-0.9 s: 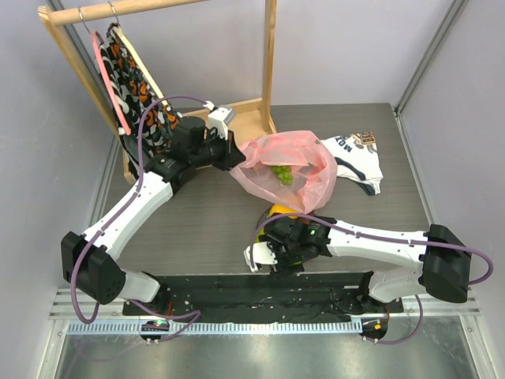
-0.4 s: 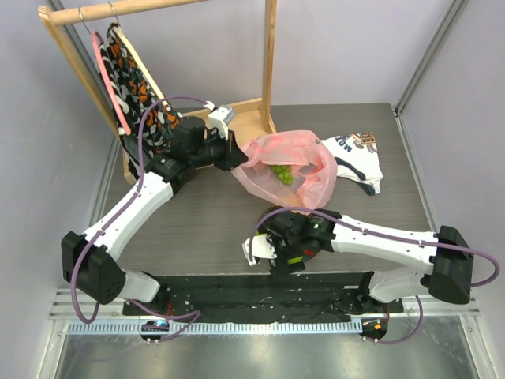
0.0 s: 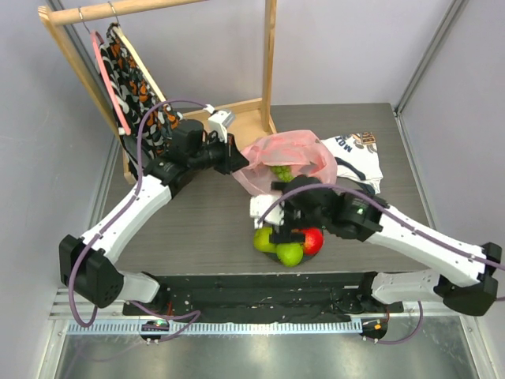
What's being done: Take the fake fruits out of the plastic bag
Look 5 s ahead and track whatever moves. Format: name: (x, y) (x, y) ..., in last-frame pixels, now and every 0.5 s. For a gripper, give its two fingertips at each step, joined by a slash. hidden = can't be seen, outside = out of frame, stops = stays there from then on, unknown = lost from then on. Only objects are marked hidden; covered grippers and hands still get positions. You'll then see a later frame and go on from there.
pink plastic bag: (287, 167) (283, 169) (277, 178) (274, 170) (271, 169) (268, 170) (271, 166) (284, 167) (285, 163) (272, 150) (270, 156)
bunch of green grapes: (282, 173) (272, 171) (277, 180) hidden (259, 166) (258, 168) (270, 160) (278, 156) (270, 183) (291, 223) (294, 225)
black, orange and white patterned garment: (142, 111) (144, 116) (142, 111) (144, 116) (145, 117) (144, 116) (144, 114) (143, 112) (146, 117) (148, 123) (148, 123)
robot's left gripper: (248, 162)/(248, 162) (246, 154)/(246, 154) (232, 177)/(232, 178) (233, 156)/(233, 156) (244, 152)/(245, 152) (244, 152)/(244, 152) (240, 154)/(240, 154) (242, 149)/(243, 149) (245, 129)/(245, 129) (225, 112)/(225, 112) (225, 122)/(225, 122)
robot's right gripper: (283, 227)/(285, 194) (283, 161)/(290, 154) (279, 188)/(286, 182) (260, 181)/(277, 171) (247, 167)/(266, 159) (257, 174)/(259, 173) (269, 161)/(270, 161) (277, 155)/(278, 154) (271, 185)/(272, 183) (290, 222)/(291, 220) (289, 226)/(292, 217)

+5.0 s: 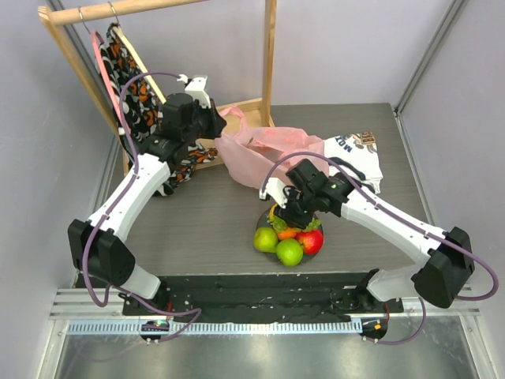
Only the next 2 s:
pink plastic bag: (270, 156) (270, 156) (254, 153) (258, 165) (260, 175)
robot's left gripper: (225, 121)/(225, 121) (224, 121)/(224, 121) (196, 114)/(196, 114) (204, 122)/(226, 127) (166, 161)/(194, 167)
robot's right gripper: (289, 225)/(292, 217) (285, 214)/(293, 190) (334, 149)/(364, 130) (349, 162)/(380, 151) (358, 158)/(390, 156)

